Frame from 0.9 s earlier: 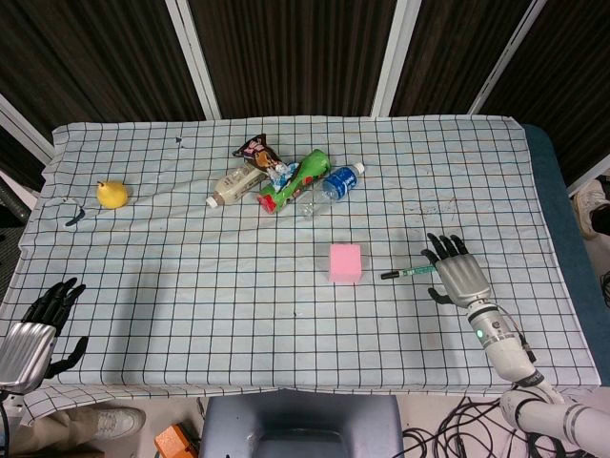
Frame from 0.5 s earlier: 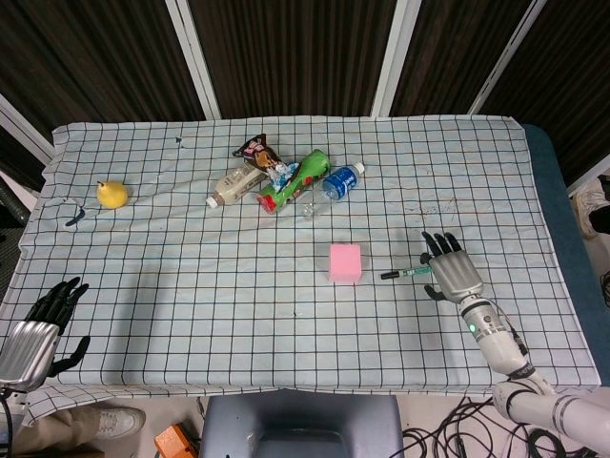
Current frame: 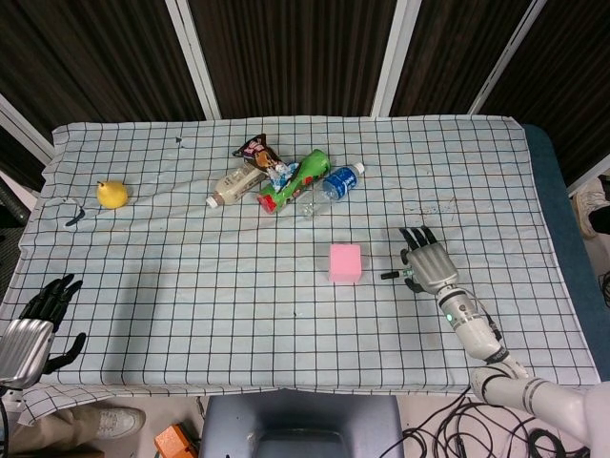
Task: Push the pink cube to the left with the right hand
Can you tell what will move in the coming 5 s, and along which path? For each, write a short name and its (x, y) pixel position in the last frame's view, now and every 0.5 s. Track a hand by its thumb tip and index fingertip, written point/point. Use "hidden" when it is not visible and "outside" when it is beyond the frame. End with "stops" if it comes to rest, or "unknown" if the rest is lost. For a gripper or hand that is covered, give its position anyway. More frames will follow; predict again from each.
pink cube: (345, 263) (345, 263) (345, 263) (345, 263) (345, 263) (345, 263) (345, 263) (327, 263) (287, 260) (254, 257) (252, 258)
green marker with black cap: (409, 272) (410, 277) (411, 278) (412, 279) (410, 279) (405, 280) (388, 272) (368, 268) (330, 267) (298, 264) (318, 264)
left robot hand: (84, 334)/(81, 281) (82, 334)/(80, 281) (81, 334)/(79, 281) (81, 334)/(78, 281) (79, 334)/(75, 281) (77, 334)/(72, 281) (77, 333)/(72, 281) (76, 333)/(71, 280) (74, 333)/(68, 280) stops
right robot hand: (406, 280)/(405, 262) (402, 281)/(405, 270) (403, 282)/(407, 272) (403, 282)/(407, 273) (401, 281)/(405, 272) (396, 281)/(401, 273) (381, 274)/(383, 263) (362, 272)/(361, 260) (323, 270)/(319, 257) (291, 269)/(286, 257) (310, 268)/(306, 256)

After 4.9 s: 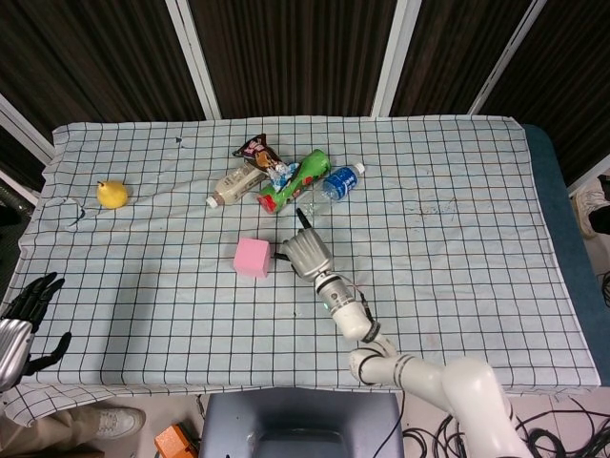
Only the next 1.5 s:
green marker with black cap: (301, 261) (387, 273) (405, 272) (405, 271)
right robot hand: (293, 266)/(288, 254) (378, 276)/(377, 264) (401, 276)/(394, 261) (416, 309)/(406, 262)

